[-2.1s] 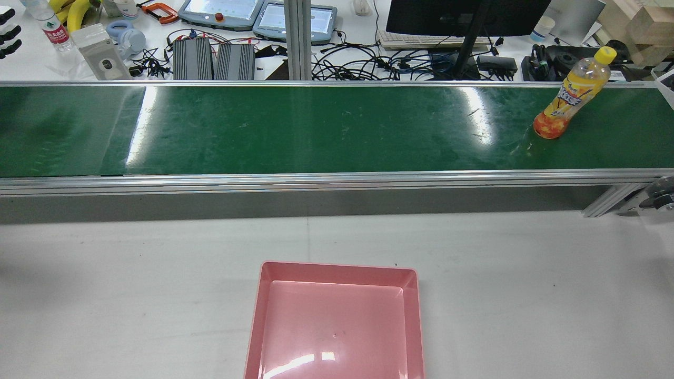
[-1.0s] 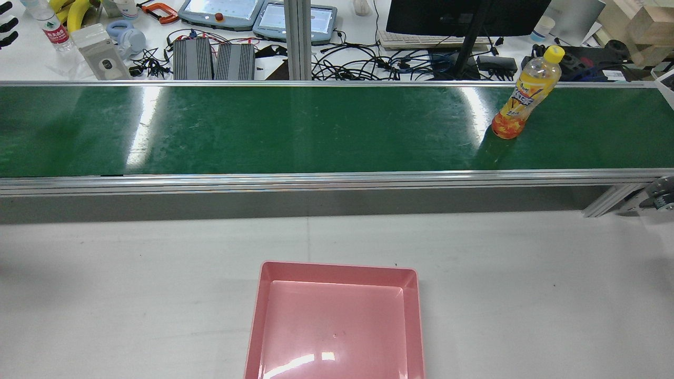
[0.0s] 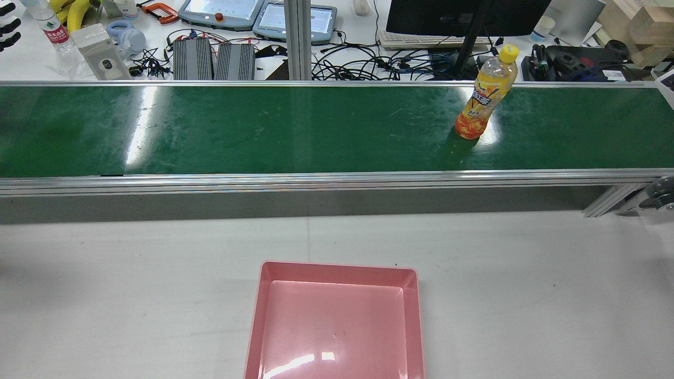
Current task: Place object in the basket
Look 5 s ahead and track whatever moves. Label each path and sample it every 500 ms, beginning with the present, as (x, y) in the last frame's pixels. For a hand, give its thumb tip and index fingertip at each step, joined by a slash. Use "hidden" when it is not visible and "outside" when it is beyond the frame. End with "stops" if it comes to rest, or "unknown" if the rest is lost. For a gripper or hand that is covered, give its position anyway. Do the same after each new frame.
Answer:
orange juice bottle with yellow cap: (485, 95) (467, 95) (446, 95) (423, 95) (401, 94) (378, 94) (355, 94) (331, 94) (307, 93) (284, 93) (260, 92)
left five-fingered robot hand: (0, 49)/(15, 6) (0, 49)/(17, 7) (0, 50)/(19, 9) (0, 51)/(19, 8) (0, 51)/(19, 8) (0, 51)/(19, 8) (0, 51)/(19, 9) (0, 51)/(20, 9) (0, 51)/(22, 8) (8, 53)/(33, 6) (61, 67)/(95, 4)

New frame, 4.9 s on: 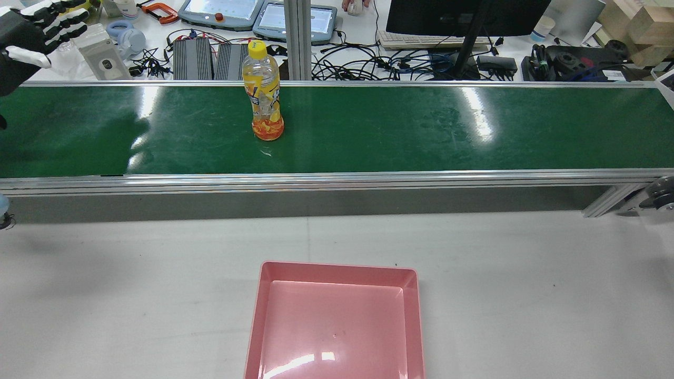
orange juice bottle with yellow cap: (263, 93) (241, 92) (218, 92) (201, 91) (213, 103) (248, 131) (283, 158) (313, 203) (339, 270) (343, 295) (355, 325)
left five-fingered robot hand: (49, 64)/(83, 1) (128, 82)/(163, 21) (172, 98)/(206, 39) (202, 99)/(229, 57) (237, 108)/(251, 86) (272, 138)/(286, 112) (307, 167)/(320, 139) (338, 221)/(353, 184) (361, 307)/(381, 253) (344, 349)/(383, 280) (328, 354)/(391, 259)

